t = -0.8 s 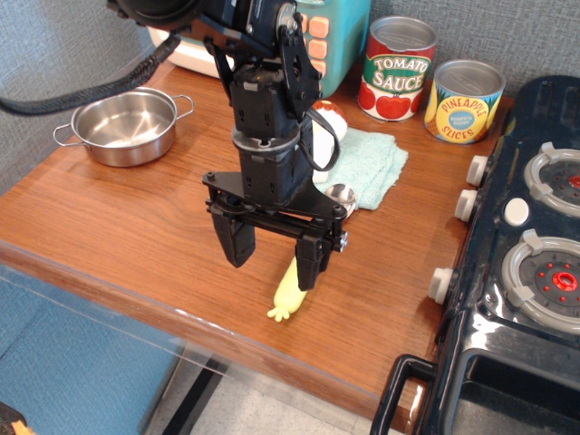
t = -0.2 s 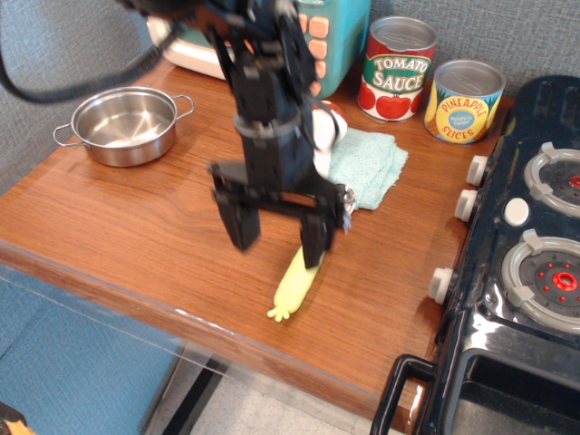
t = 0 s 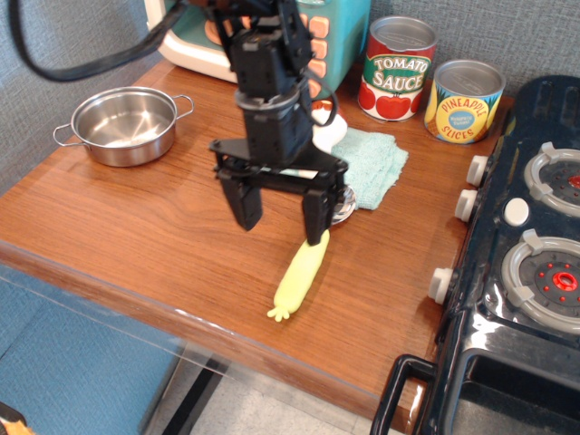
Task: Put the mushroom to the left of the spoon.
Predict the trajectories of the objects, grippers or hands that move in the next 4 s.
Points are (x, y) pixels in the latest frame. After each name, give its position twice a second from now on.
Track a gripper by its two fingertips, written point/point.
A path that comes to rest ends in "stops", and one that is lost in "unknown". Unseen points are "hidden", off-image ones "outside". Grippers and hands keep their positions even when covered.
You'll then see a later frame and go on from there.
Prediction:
toy mushroom with white stem: (321, 138) (321, 138) (321, 138) (321, 139) (308, 130) (226, 219) (204, 264) stops
black robot gripper: (249, 227)/(315, 243) (287, 165)/(350, 175) (282, 151)/(341, 160) (295, 162)/(333, 169) (288, 153)/(313, 160) (203, 239)/(229, 249) (152, 285)/(202, 303) (145, 274)/(207, 300) (141, 267)/(209, 298)

